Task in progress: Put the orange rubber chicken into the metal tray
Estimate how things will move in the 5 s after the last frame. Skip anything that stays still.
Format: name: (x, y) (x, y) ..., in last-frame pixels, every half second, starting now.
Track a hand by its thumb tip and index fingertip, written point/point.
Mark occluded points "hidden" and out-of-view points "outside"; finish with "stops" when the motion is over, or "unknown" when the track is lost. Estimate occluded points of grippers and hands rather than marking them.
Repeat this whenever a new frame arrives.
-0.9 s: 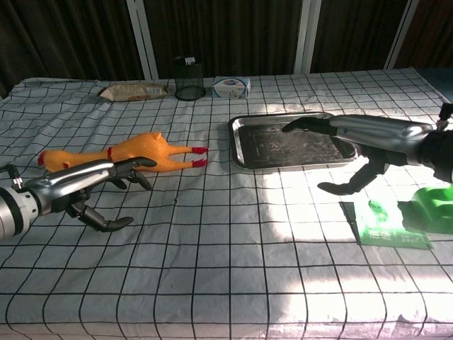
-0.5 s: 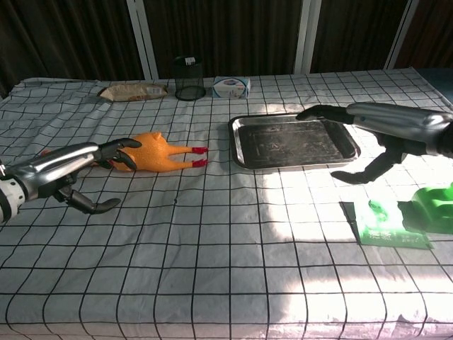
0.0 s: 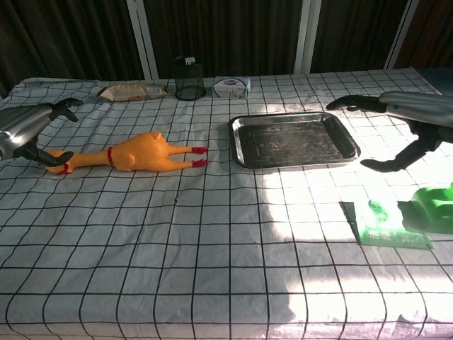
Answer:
orange rubber chicken: (130, 154) (131, 156) (133, 154) (136, 149) (138, 139) (150, 137) (157, 143) stops
left robot hand: (73, 153)/(83, 103) (87, 165)/(93, 135) (97, 167)/(100, 151) (97, 156)/(99, 143) (101, 150)/(102, 133) (114, 153)/(113, 132) (118, 159)/(119, 136) stops
right robot hand: (360, 162)/(326, 108) (365, 164)/(331, 111) (368, 165)/(334, 113) (363, 169)/(329, 117) (322, 160)/(292, 107) (235, 144)/(214, 88) (172, 149)/(160, 104) (154, 153)/(148, 120) (156, 170)/(139, 104) (160, 165)/(150, 118) (162, 167)/(153, 126)

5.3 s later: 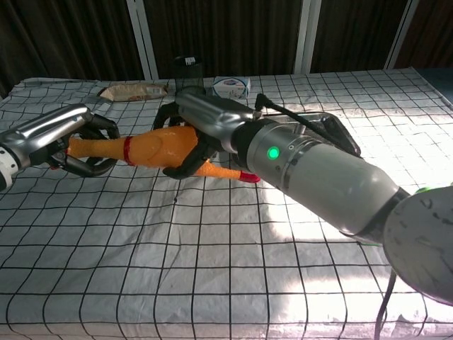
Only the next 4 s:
orange rubber chicken: (156, 149) (156, 142) (158, 139) (187, 117) (260, 100) (310, 109) (312, 123) (314, 126) (314, 126)
left robot hand: (116, 160)/(118, 137) (117, 155)/(118, 133) (118, 152)/(118, 130) (100, 137)/(111, 97) (73, 135)/(87, 69) (53, 134)/(63, 72) (35, 126)/(37, 67) (4, 125)/(0, 67) outside
right robot hand: (163, 171)/(154, 129) (163, 171)/(147, 95) (161, 158)/(156, 118) (192, 138)/(187, 96) (266, 117)/(261, 81) (315, 123)/(307, 86) (323, 131)/(313, 83) (337, 129)/(333, 68) outside

